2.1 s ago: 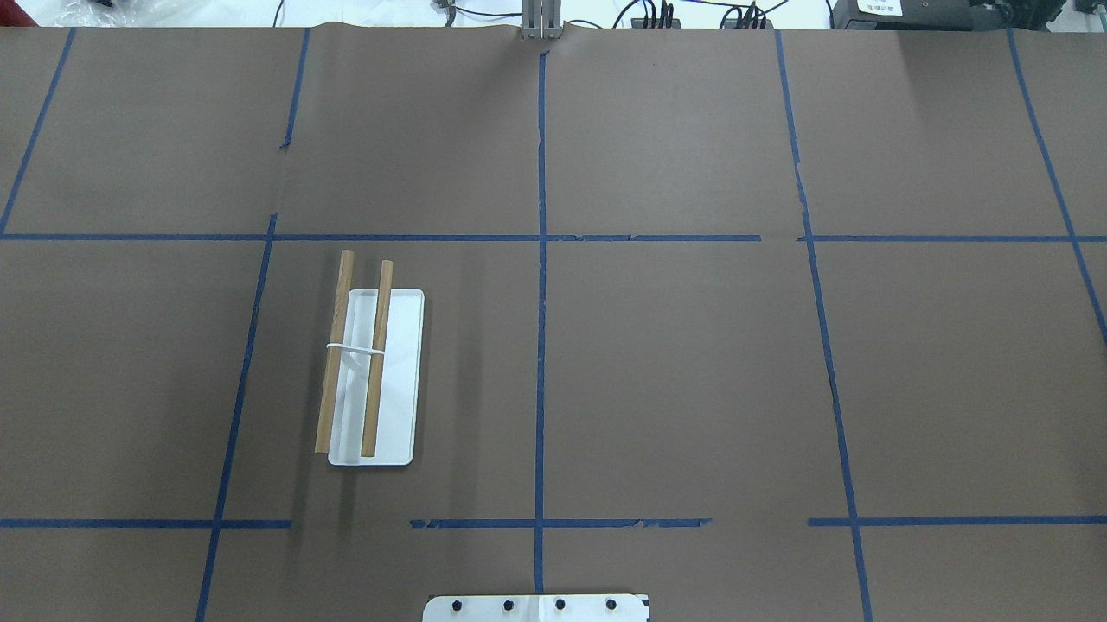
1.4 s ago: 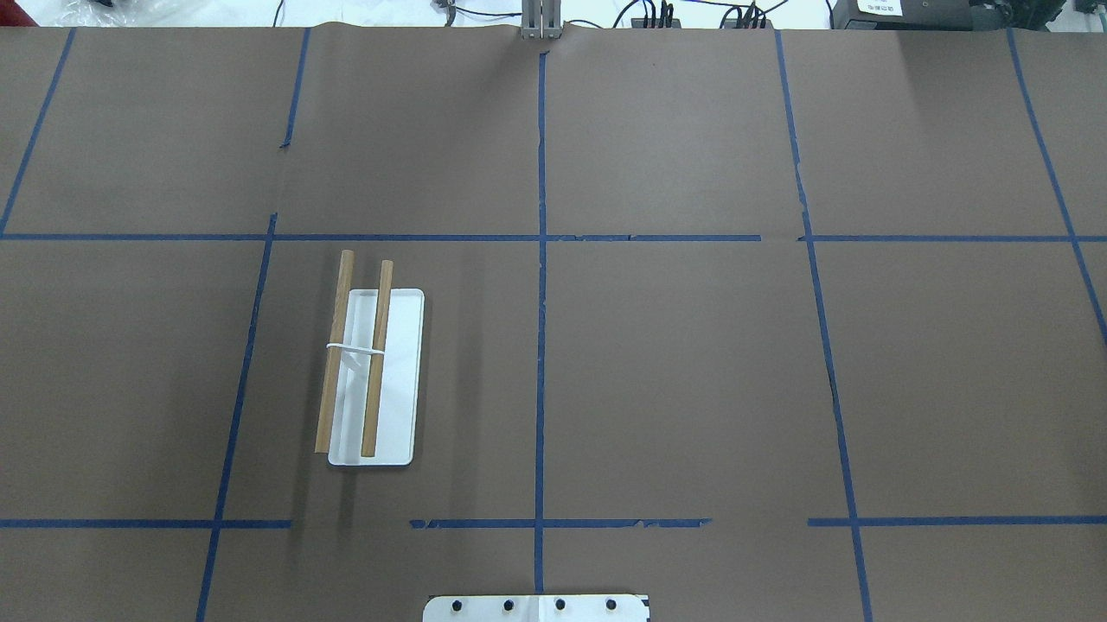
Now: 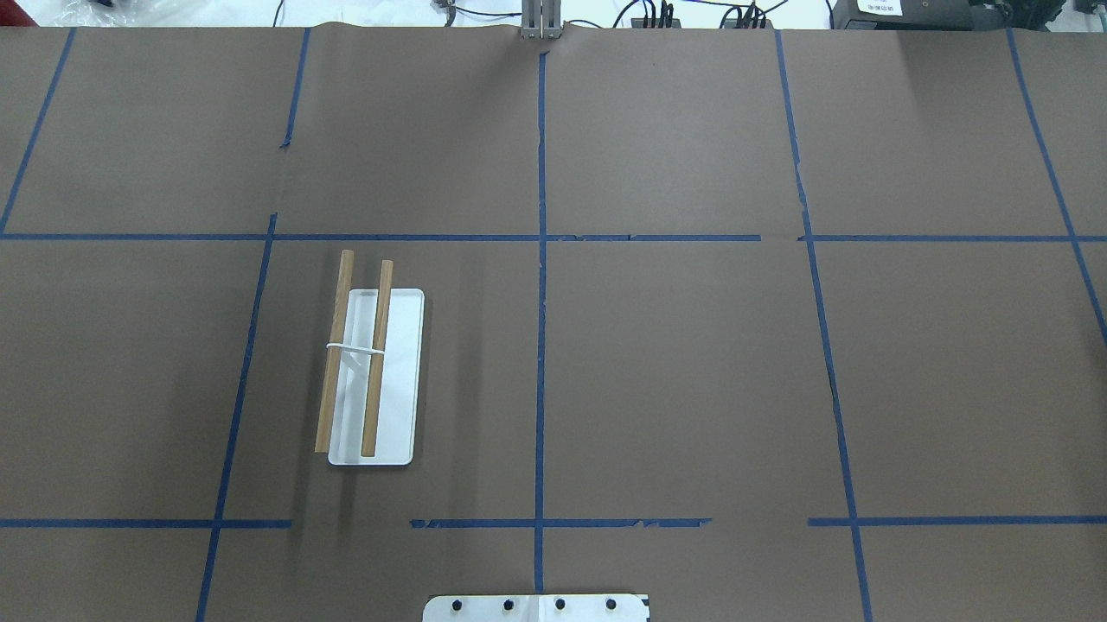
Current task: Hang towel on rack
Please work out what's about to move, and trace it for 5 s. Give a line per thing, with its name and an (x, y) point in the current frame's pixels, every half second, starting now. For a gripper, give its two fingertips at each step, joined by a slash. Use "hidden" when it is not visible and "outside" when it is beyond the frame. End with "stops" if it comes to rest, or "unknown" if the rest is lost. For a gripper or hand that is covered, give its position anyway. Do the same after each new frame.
purple towel: hidden hidden (1053, 286) (915, 218) (713, 242) (625, 266) (571, 260) (554, 250) (553, 242) (543, 234) (541, 234)
robot's left gripper: outside outside outside outside (107, 140)/(162, 87) (278, 171)/(327, 94) (386, 212)/(430, 126) (441, 228)/(478, 140) (459, 231)/(489, 142) (469, 234)/(497, 151) (486, 212)/(497, 180)
robot's right gripper: outside outside outside (990, 137)/(991, 137) (778, 165)/(779, 166) (637, 186)/(638, 187) (592, 177)/(593, 178) (571, 167)/(572, 168) (554, 146)/(555, 147) (544, 139)/(545, 140) (544, 137)/(546, 138)

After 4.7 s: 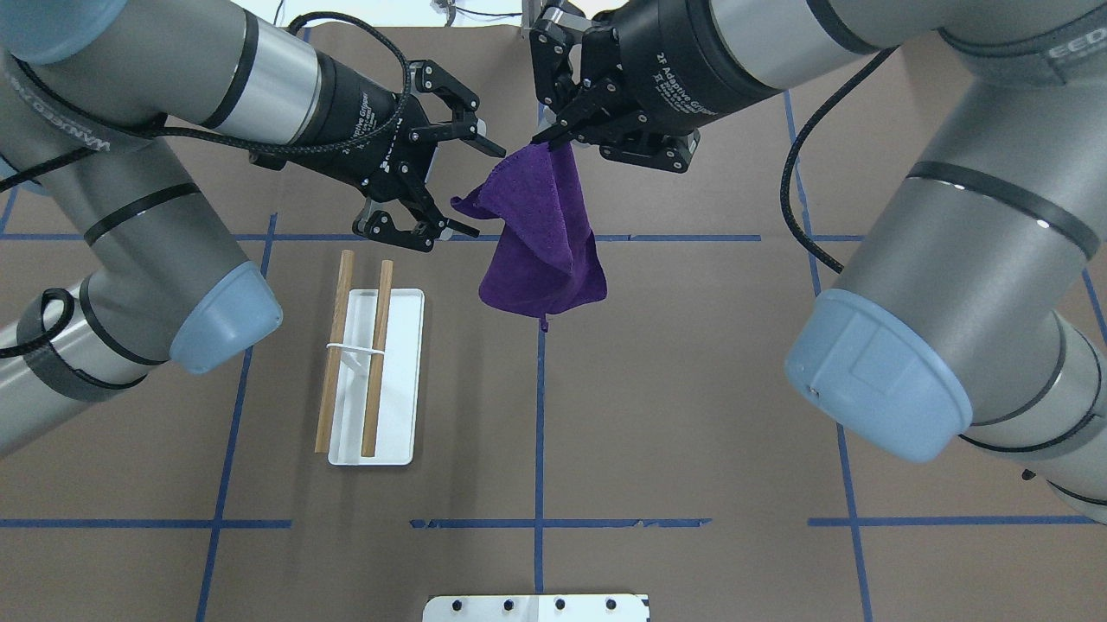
purple towel: (540, 232) (542, 235) (510, 252) (481, 287) (482, 341) (415, 363) (367, 347) (343, 335) (336, 330) (369, 339) (382, 342)
robot's left gripper: (471, 233)/(498, 153) (491, 199)/(493, 195) (489, 198)/(489, 197) (491, 209)/(491, 207) (454, 288)/(454, 287) (335, 297)/(336, 296) (235, 288)/(236, 287) (199, 286)/(200, 285) (192, 288)/(193, 286) (164, 311)/(204, 266) (88, 293)/(144, 265)
robot's right gripper: (544, 138)/(545, 139) (545, 139)/(546, 140) (582, 168)/(605, 184) (665, 176)/(741, 221) (743, 172)/(817, 203) (748, 170)/(821, 198) (753, 168)/(825, 195) (755, 168)/(827, 195) (756, 169)/(828, 196) (774, 168)/(845, 193) (896, 182)/(970, 186)

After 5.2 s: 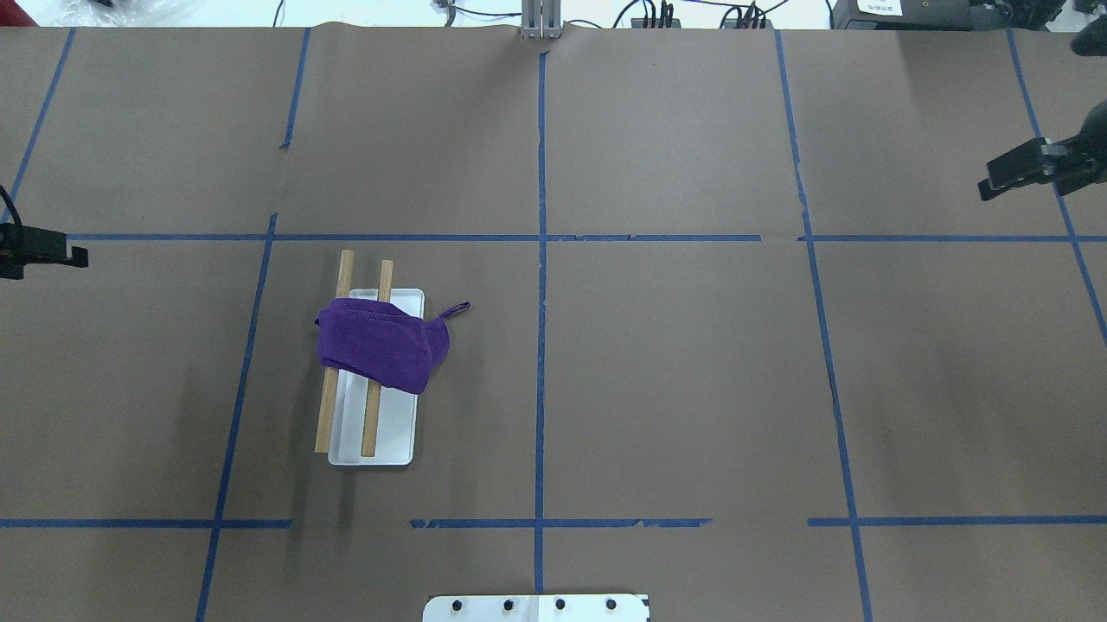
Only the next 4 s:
robot's left gripper: (18, 269)/(78, 260) outside outside outside outside outside outside outside outside
robot's right gripper: (992, 192)/(1063, 186) outside outside outside outside outside outside outside outside

